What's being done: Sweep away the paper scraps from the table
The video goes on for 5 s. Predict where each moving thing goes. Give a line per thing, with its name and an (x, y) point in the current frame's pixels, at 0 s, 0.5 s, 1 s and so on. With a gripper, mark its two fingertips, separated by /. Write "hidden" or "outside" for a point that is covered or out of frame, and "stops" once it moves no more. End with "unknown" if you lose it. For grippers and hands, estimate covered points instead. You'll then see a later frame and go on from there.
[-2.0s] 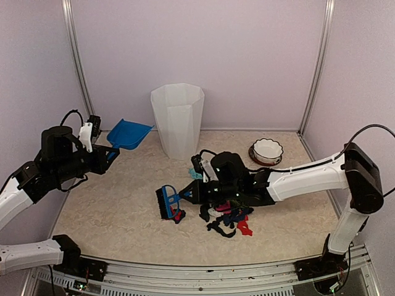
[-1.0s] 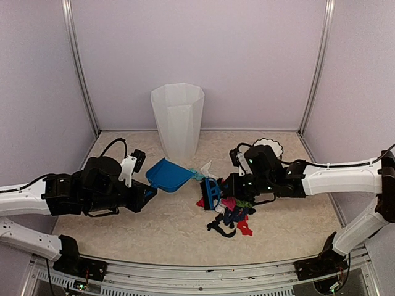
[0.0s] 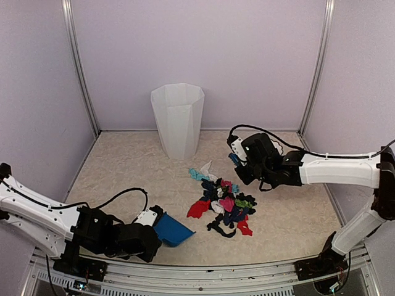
blue dustpan: (170, 230) (175, 230) (180, 229) (184, 227) (185, 225) (183, 223) (182, 219) (183, 208) (189, 181) (189, 145) (177, 104)
blue hand brush: (236, 162) (230, 173) (216, 186) (203, 197) (196, 207) (200, 200) (215, 180) (235, 179) (245, 181) (250, 182) (248, 185)
large red scrap: (199, 209) (199, 209) (190, 213) (181, 218) (175, 220) (173, 218) (171, 214) (171, 202) (176, 175) (175, 139) (161, 99)
pink scrap: (226, 203) (226, 203) (223, 210) (221, 217) (222, 221) stops
navy scrap: (209, 187) (209, 187) (200, 191) (190, 195) (185, 198) (182, 199) (181, 196) (181, 194) (183, 197) stops
long black scrap: (220, 229) (220, 229) (220, 233) (219, 238) (220, 243) stops
robot's left gripper: (156, 241)/(160, 243) (159, 244)/(163, 246) (164, 239)/(168, 241) (170, 238)/(174, 239) (171, 236)/(175, 238) (171, 234)/(174, 235) (170, 230)/(174, 231) (170, 220)/(173, 222) (176, 195)/(180, 196) (175, 157)/(180, 158) (163, 114)/(167, 114)
robot's right gripper: (242, 163)/(242, 162) (237, 174)/(237, 174) (222, 186)/(222, 186) (204, 201)/(204, 201) (200, 208)/(200, 207) (206, 199)/(206, 198) (225, 177)/(225, 177) (242, 178)/(242, 178) (253, 181)/(254, 181) (257, 183)/(257, 182) (255, 185)/(255, 185)

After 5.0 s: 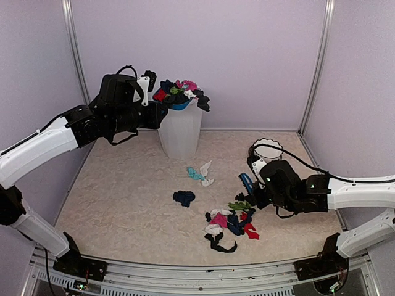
blue dustpan: (176, 101) (173, 88) (173, 89) (171, 87) (168, 83) (165, 79) (162, 65) (160, 60) (148, 53) (132, 78) (139, 125)
blue hand brush: (248, 185) (246, 187) (246, 188) (247, 189) (247, 189) (247, 189) (246, 189) (246, 187) (244, 176) (236, 183) (236, 219)
large red scrap: (160, 95) (157, 82) (158, 83) hidden hidden hidden hidden hidden hidden hidden hidden
robot's left gripper: (162, 111)/(166, 112) (160, 97)/(164, 97) (160, 99)/(164, 99) (154, 94)/(158, 95) (153, 92)/(156, 94) (157, 91)/(159, 95) (153, 75)/(154, 78) (150, 72)/(152, 75) (140, 66)/(143, 69) (120, 91)/(125, 92) (123, 140)/(126, 140)
robot's right gripper: (254, 185)/(255, 185) (253, 186)/(253, 186) (253, 186)/(253, 186) (253, 188)/(254, 188) (254, 188)/(254, 188) (254, 187)/(254, 187) (253, 188)/(254, 187) (254, 184)/(254, 184) (254, 175)/(254, 174) (248, 178)/(248, 178) (251, 206)/(251, 206)

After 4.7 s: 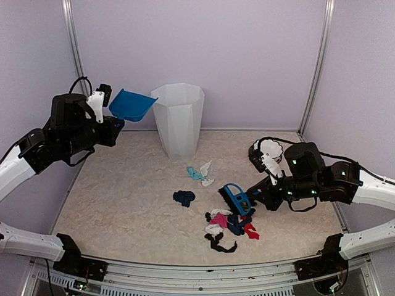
blue dustpan: (131, 107) (146, 143) (151, 150) (149, 151) (150, 152) (152, 154) (152, 154) (152, 154) (152, 154) (150, 154) (148, 154)
blue hand brush: (236, 199) (236, 238) (230, 241) (222, 194) (248, 197) (268, 203) (248, 207) (238, 184) (233, 159) hidden hidden
pink scrap: (219, 220) (219, 220) (219, 218) (213, 197) (214, 196) (215, 195) (213, 195) (206, 194) (201, 194) stops
green scrap: (239, 206) (239, 206) (239, 206) (241, 203) (241, 203) (240, 203) (235, 200) (226, 196) (220, 194) stops
long black scrap: (220, 244) (220, 244) (217, 239) (214, 210) (213, 209) (213, 210) (211, 210) (208, 209) stops
robot's left gripper: (119, 123)/(123, 123) (130, 158)/(134, 159) (134, 164)/(137, 165) stops
robot's right gripper: (248, 193)/(249, 192) (247, 226)/(247, 226) (236, 228)/(236, 227) (226, 183)/(227, 183) (250, 168)/(250, 168) (271, 192)/(271, 192) (251, 197)/(251, 197) (234, 177)/(234, 177) (237, 148)/(237, 148) (224, 152)/(224, 152) (214, 163)/(214, 163)

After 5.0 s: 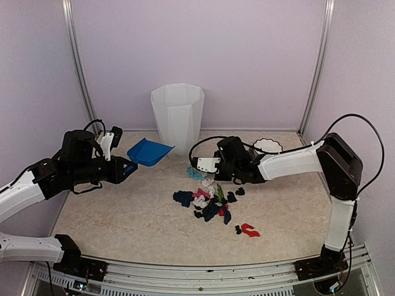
blue dustpan: (148, 154) (147, 153) (151, 159) (142, 160) (132, 162) (129, 165) (140, 175) (156, 190) (175, 211) (184, 226) (186, 234)
blue hand brush: hidden hidden hidden hidden (168, 170) (162, 187) (179, 203) (203, 204) (213, 181) (241, 162) (244, 172)
light blue scrap: (195, 174) (195, 176) (187, 191) (187, 192) (188, 193) (188, 193) (190, 194) (209, 193) stops
white scrap: (206, 175) (206, 181) hidden hidden (205, 191) hidden hidden (218, 184) stops
pink scrap: (201, 194) (201, 194) (201, 197) (200, 197) (200, 198) (200, 199) hidden hidden (223, 195) stops
navy scrap: (184, 198) (184, 198) (183, 200) (183, 201) (183, 202) (183, 203) (188, 204) (207, 204) stops
green scrap: (220, 194) (220, 194) hidden hidden (220, 197) hidden hidden hidden (236, 191) stops
long black scrap: (207, 208) (207, 208) (207, 208) (207, 210) (207, 212) (207, 212) (208, 213) (219, 215) stops
robot's left gripper: (133, 166)/(136, 166) (132, 166)/(135, 166) (136, 170)/(139, 171) (137, 184)/(140, 184) (120, 177)/(123, 176) (117, 181)/(121, 180) (128, 189)/(131, 189) (141, 202)/(144, 203) (157, 225)/(160, 227) (163, 238)/(166, 240) (167, 245)/(170, 247)
robot's right gripper: (213, 163)/(213, 163) (202, 170)/(202, 170) (203, 186)/(203, 186) (207, 171)/(207, 171) (195, 159)/(195, 159) (172, 184)/(172, 184) (189, 199)/(189, 199) (215, 198)/(215, 199) (224, 177)/(224, 177) (251, 158)/(251, 158) (251, 172)/(251, 171)

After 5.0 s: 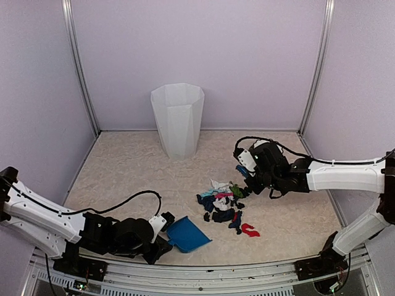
blue dustpan: (186, 235) (192, 232) (194, 231) (195, 230) (195, 228) (193, 227) (190, 225) (186, 217) (182, 203) (178, 179) (179, 135)
blue hand brush: (244, 173) (234, 181) (221, 189) (211, 199) (204, 208) (211, 197) (222, 179) (234, 176) (238, 175) (246, 175) (246, 175)
light blue scrap: (209, 192) (209, 193) (200, 196) (188, 202) (179, 206) (178, 207) (179, 207) (178, 199) hidden (165, 195) (165, 195)
white scrap: (220, 186) (219, 186) (211, 188) (200, 195) (192, 204) (191, 205) (191, 202) (189, 196) (190, 189) (180, 191) (180, 191)
pink scrap: (223, 195) (222, 195) (215, 198) (203, 205) (194, 215) (190, 216) (188, 215) (192, 203) (185, 188) (180, 166) (180, 123)
navy scrap: (206, 202) (206, 202) (199, 204) (188, 211) (183, 220) (181, 221) (179, 220) (176, 211) (169, 199) (165, 176) (167, 133)
green scrap: (236, 191) (236, 191) hidden hidden (212, 213) (211, 212) (210, 210) (211, 208) (213, 210) stops
long black scrap: (220, 214) (220, 214) (220, 217) (223, 222) (224, 224) (222, 224) (221, 224) (219, 221) stops
robot's left gripper: (168, 244)/(171, 247) (174, 242)/(177, 245) (176, 242)/(179, 244) (179, 240)/(182, 243) (178, 239)/(182, 241) (178, 239)/(181, 241) (174, 237)/(177, 239) (171, 229)/(174, 231) (165, 216)/(168, 218) (162, 194)/(166, 195) (163, 144)/(167, 145)
robot's right gripper: (250, 173)/(250, 173) (240, 181)/(240, 181) (227, 189)/(227, 189) (217, 200)/(217, 200) (211, 211)/(211, 210) (212, 206)/(213, 205) (228, 179)/(229, 179) (243, 176)/(243, 176) (245, 175)/(246, 175) (253, 175)/(254, 174) (255, 176)/(255, 176)

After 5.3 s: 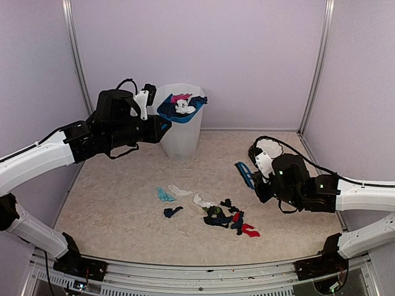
blue dustpan: (180, 111) (191, 90) (193, 82) (189, 76) (184, 73) (180, 71) (165, 65) (139, 96) (129, 123) (127, 132) (126, 133)
blue hand brush: (246, 175) (244, 176) (245, 177) (246, 177) (246, 177) (242, 177) (223, 175) (188, 184) (165, 187) (162, 196) (172, 198)
light blue scrap: (165, 195) (165, 195) (165, 195) (165, 195) (165, 195) (165, 195) (165, 195) (165, 195) (166, 195) (170, 197) (181, 198)
pink scrap: (180, 98) (190, 79) (193, 73) hidden hidden hidden hidden hidden hidden hidden hidden
navy scrap: (167, 109) (177, 94) hidden hidden hidden hidden hidden hidden hidden hidden hidden
robot's left gripper: (166, 124)/(170, 125) (179, 101)/(183, 100) (181, 92)/(181, 89) (183, 90)/(182, 86) (177, 87)/(175, 83) (173, 87)/(171, 84) (154, 87)/(153, 84) (125, 112)/(127, 111) (114, 141)/(117, 141) (113, 148)/(116, 148) (113, 149)/(115, 149)
robot's right gripper: (254, 175)/(254, 175) (252, 177)/(253, 177) (253, 177)/(253, 177) (254, 176)/(254, 176) (254, 177)/(255, 177) (253, 175)/(253, 175) (237, 173)/(238, 173) (200, 183)/(200, 183) (171, 183)/(172, 183) (172, 191)/(172, 191) (195, 195)/(195, 195)

